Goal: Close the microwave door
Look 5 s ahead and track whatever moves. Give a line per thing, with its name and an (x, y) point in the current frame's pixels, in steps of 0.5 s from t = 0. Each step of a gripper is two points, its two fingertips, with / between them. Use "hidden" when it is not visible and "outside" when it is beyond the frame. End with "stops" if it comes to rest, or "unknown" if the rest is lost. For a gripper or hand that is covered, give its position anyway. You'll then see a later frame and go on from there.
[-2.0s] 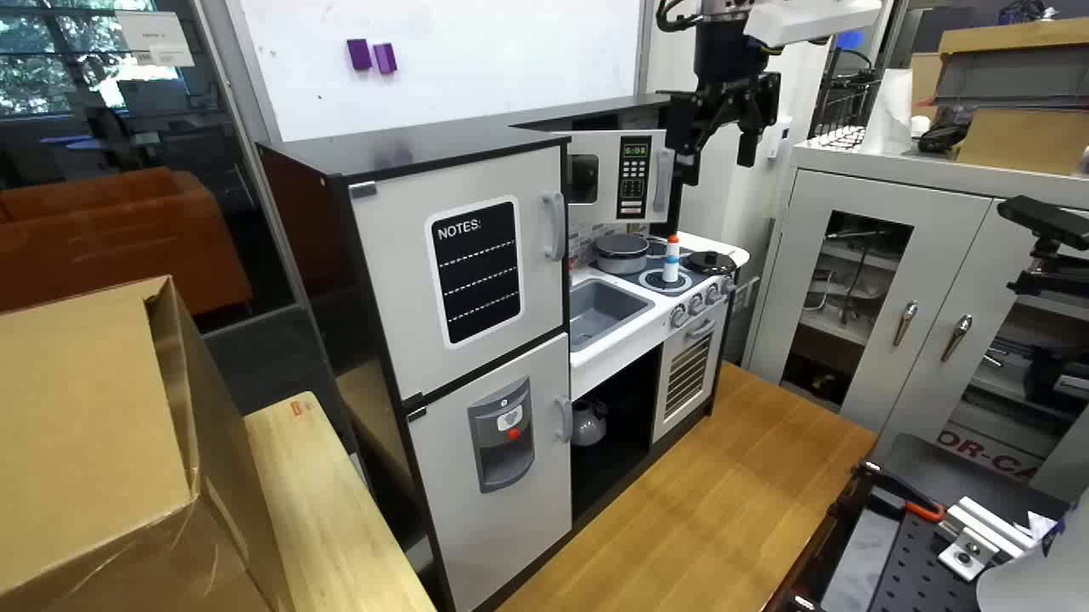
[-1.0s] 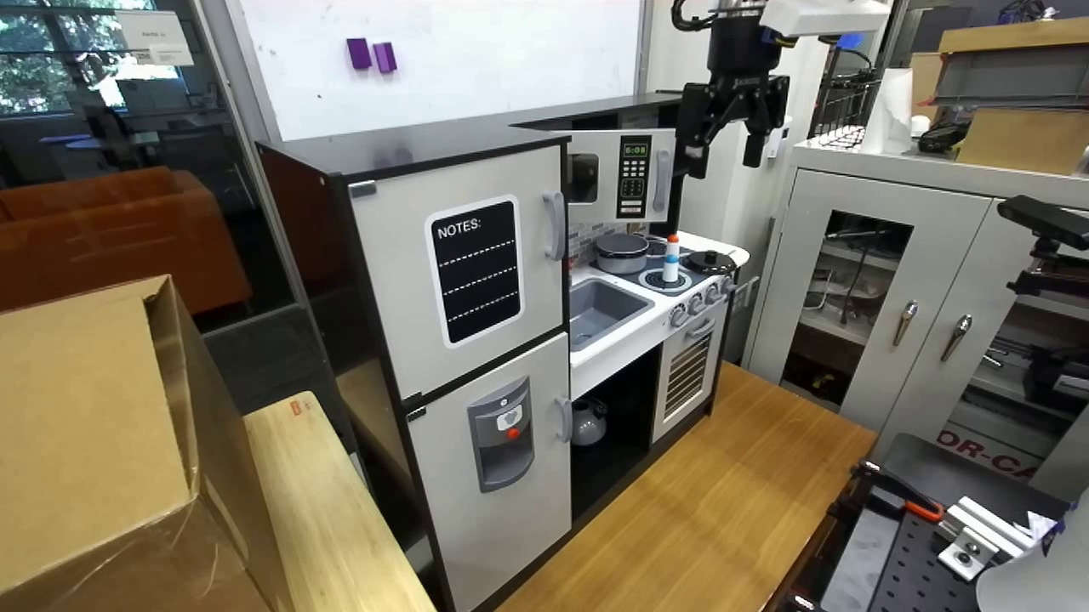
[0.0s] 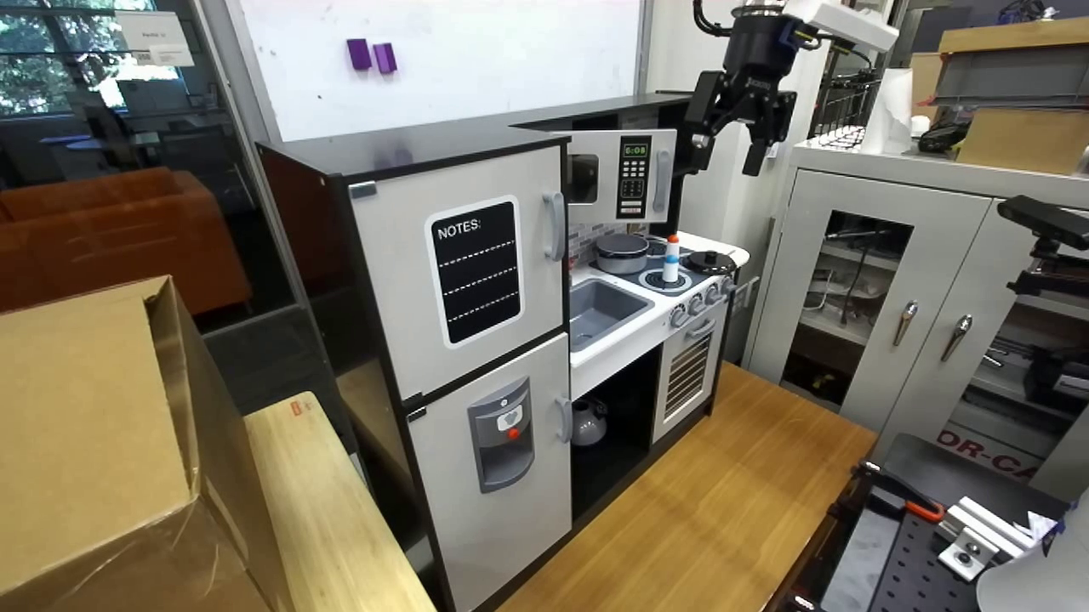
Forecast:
gripper: (748, 174)/(702, 169) (744, 171)/(698, 166) (717, 146)/(668, 136) (716, 145)/(668, 136) (716, 144)/(668, 135) (722, 148)/(673, 137) (712, 156)/(662, 146) (712, 158)/(661, 148) (722, 150)/(670, 144) stops

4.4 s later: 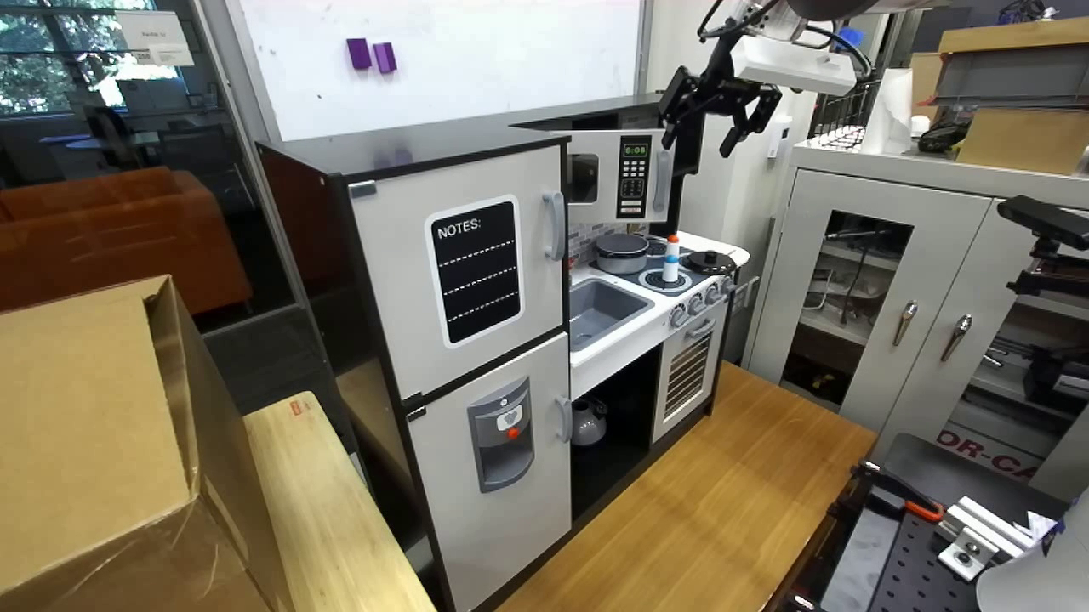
gripper: (721, 151)/(669, 145) (721, 151)/(669, 146) (712, 154)/(660, 152) (710, 165)/(658, 167) (701, 173)/(649, 181) (690, 168)/(640, 179) (690, 171)/(640, 184) (681, 171)/(633, 185) stops

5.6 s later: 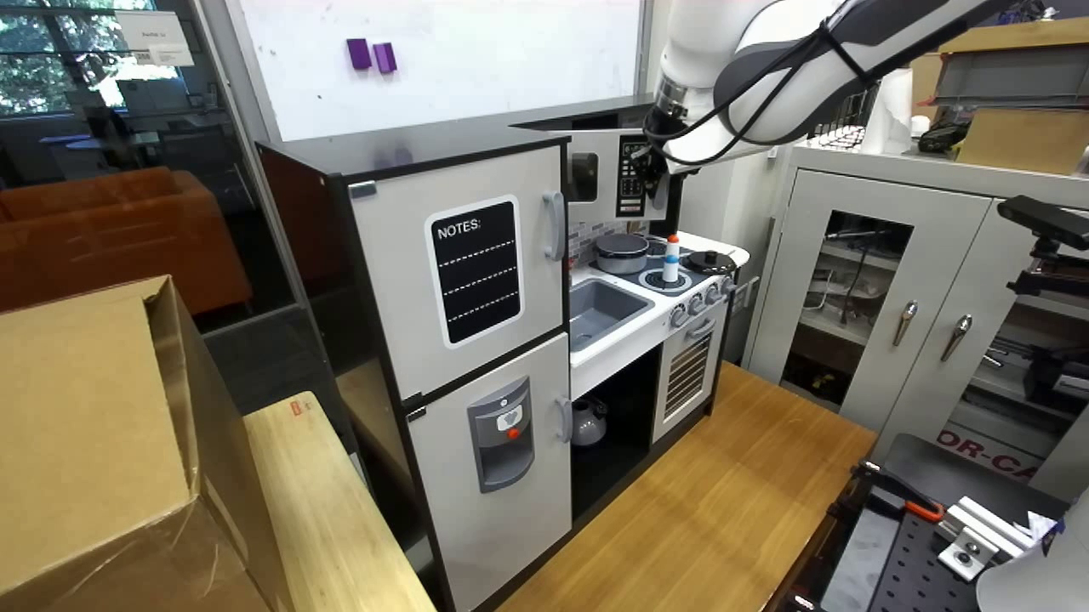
toy microwave door: (597, 175) (597, 175) (597, 175) (597, 175) (597, 175) (597, 175) (597, 175) (595, 174) (589, 170) (578, 166) (570, 165)
gripper: (670, 187)/(651, 193) (669, 187)/(651, 192) (679, 182)/(641, 192) (682, 179)/(634, 193) (686, 183)/(636, 198) (680, 187)/(644, 198) (665, 196)/(653, 199) (665, 195)/(653, 199) (656, 185)/(644, 188) (640, 176)/(630, 179) (626, 171)/(616, 174)

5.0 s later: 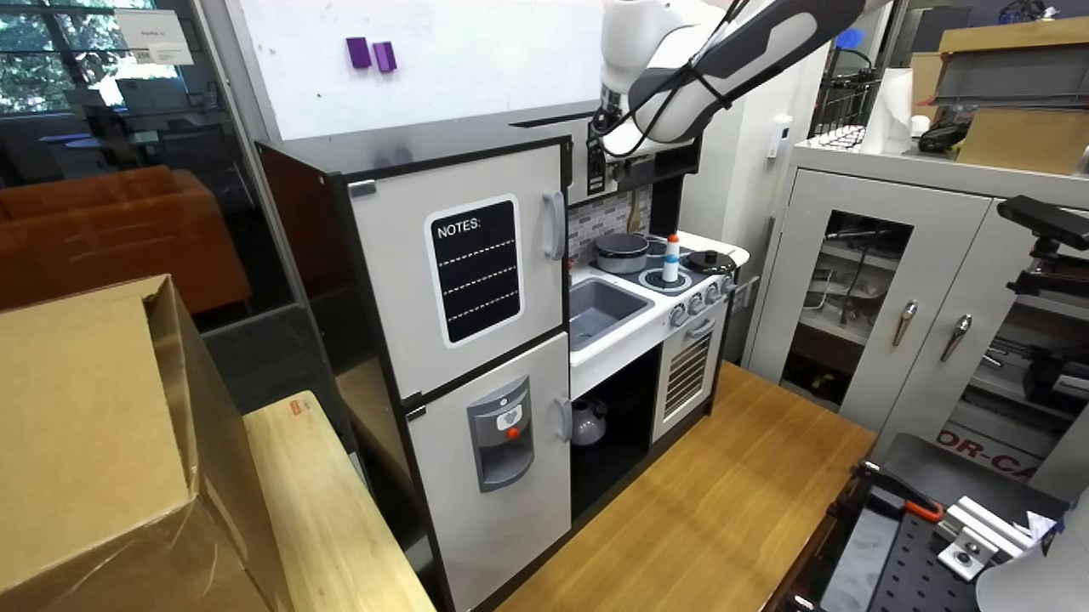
gripper: (626, 171)/(616, 174) (622, 167)/(611, 170) (639, 144)/(608, 153) (643, 143)/(607, 154) (646, 142)/(608, 154) (635, 131)/(593, 144) (651, 129)/(609, 144) (670, 119)/(627, 134) (695, 100)/(650, 116) (709, 91)/(661, 106) (709, 91)/(661, 106)

